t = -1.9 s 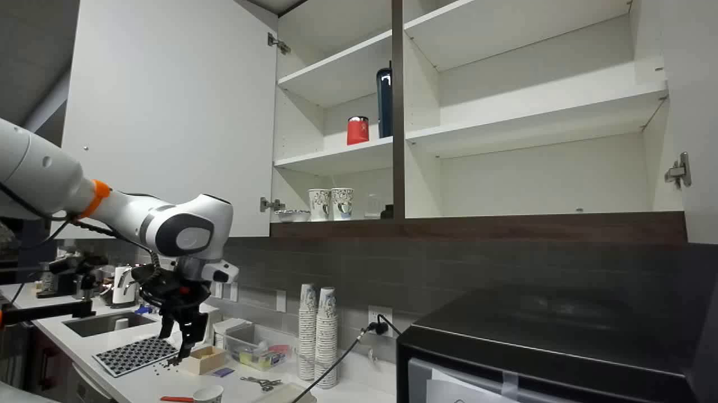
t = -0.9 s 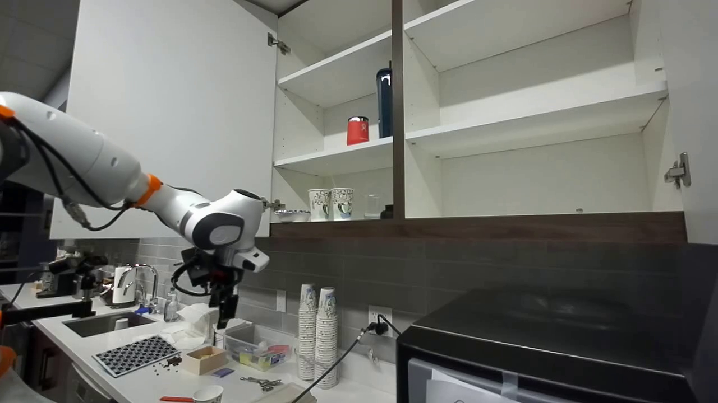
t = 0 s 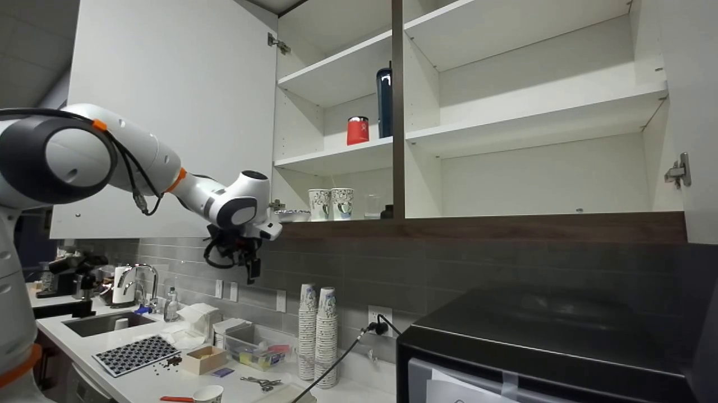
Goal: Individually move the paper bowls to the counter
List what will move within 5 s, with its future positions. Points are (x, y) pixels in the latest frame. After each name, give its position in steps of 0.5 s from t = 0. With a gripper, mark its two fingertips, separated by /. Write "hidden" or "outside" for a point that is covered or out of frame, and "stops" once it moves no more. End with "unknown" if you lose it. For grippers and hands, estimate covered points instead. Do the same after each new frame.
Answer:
gripper: (250, 284)/(241, 268) (261, 229)/(245, 219) (276, 209)/(261, 201) (284, 207)/(271, 198) (284, 207)/(274, 198) (288, 209)/(280, 201) (290, 213)/(285, 203) (290, 214)/(288, 208) stops

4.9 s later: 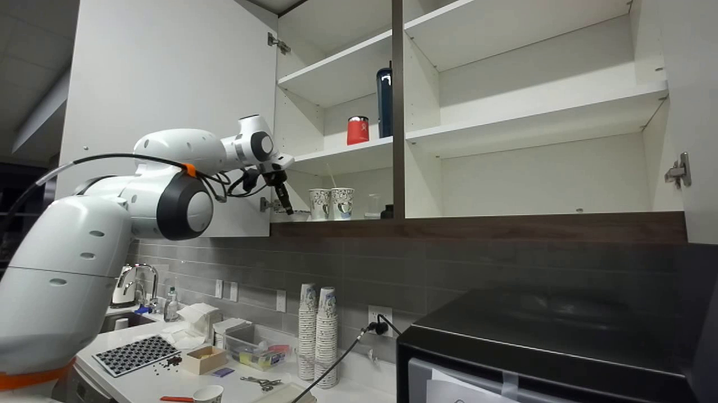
patterned paper bowl: (293, 216) (292, 215) (292, 215) (293, 213) (293, 212) (294, 208) (296, 201) (297, 191) (292, 182) (281, 186) (271, 203)
gripper: (292, 214)/(290, 209) (292, 213)/(291, 210) (292, 210)/(292, 210) (294, 209)/(294, 208) (296, 206)/(296, 206) (298, 201)/(298, 200) (302, 193)/(302, 192) (300, 182)/(300, 182) (292, 174)/(292, 174) (283, 173)/(283, 173) (274, 182)/(274, 182)

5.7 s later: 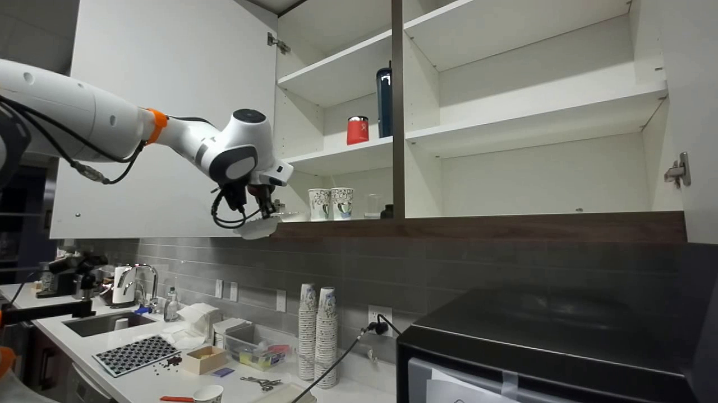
patterned paper bowl: (257, 228) (259, 232) (259, 233) (271, 276) (277, 316) (284, 346) (290, 377) (297, 397) hidden hidden hidden
gripper: (267, 218)/(266, 218) (267, 224)/(266, 224) (267, 224)/(267, 224) (281, 266)/(281, 265) (281, 316)/(281, 315) (281, 334)/(280, 334) (281, 351)/(280, 351) outside outside outside outside

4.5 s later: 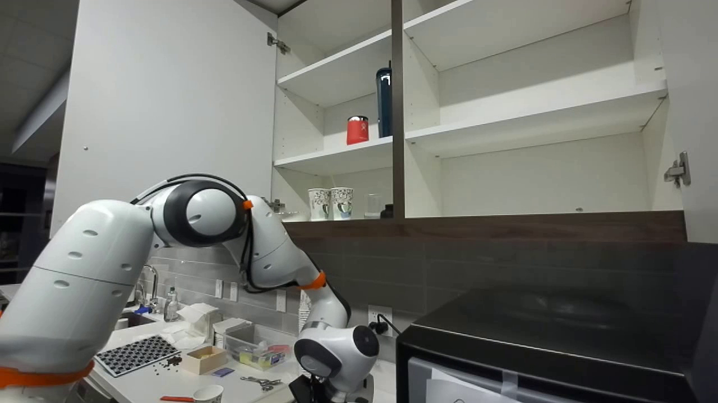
gripper: outside outside outside outside outside/(301, 402) outside/(288, 379) outside/(285, 377) (298, 360)/(277, 341) (274, 292)/(250, 281) (265, 270)/(240, 260) (268, 259)/(247, 248)

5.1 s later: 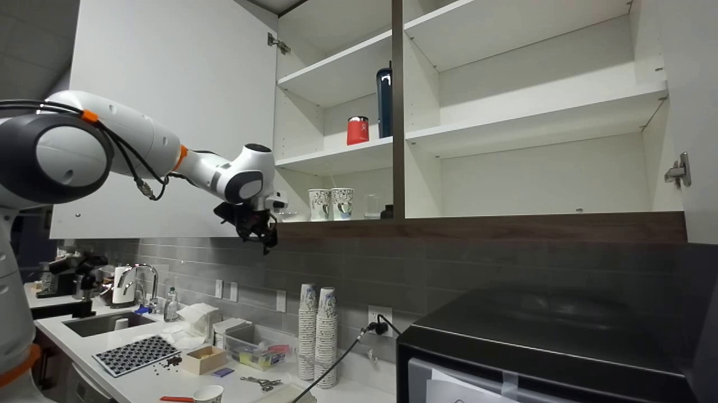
patterned paper bowl: (293, 218) (293, 218) (293, 218) (293, 218) (293, 218) (294, 216) (295, 210) (295, 209) (289, 211) (275, 219) (256, 247)
gripper: (267, 255)/(247, 243) (263, 227)/(250, 214) (274, 218)/(265, 206) (280, 217)/(274, 205) (286, 218)/(280, 206) (290, 217)/(287, 213) (292, 216)/(292, 216) (293, 214)/(293, 213) (288, 215)/(288, 215) (278, 221)/(278, 220) (265, 247)/(264, 247)

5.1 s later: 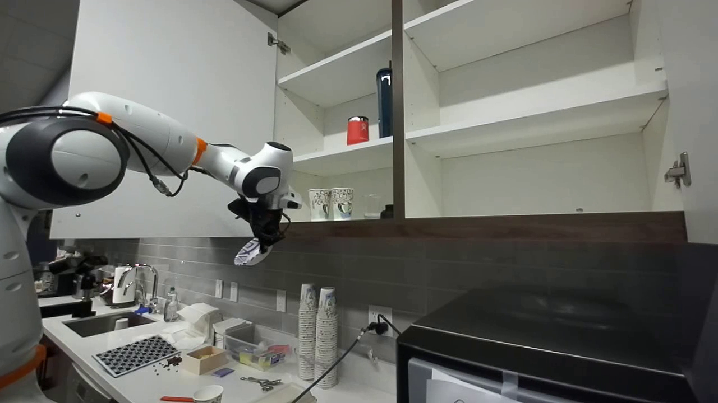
patterned paper bowl: (254, 251) (243, 299) (239, 320) (252, 340) (275, 388) (291, 401) hidden hidden hidden hidden hidden
gripper: (264, 252)/(263, 252) (260, 302)/(259, 302) (259, 323)/(258, 323) (270, 343)/(269, 342) (292, 397)/(291, 396) outside outside outside outside outside outside/(310, 389)

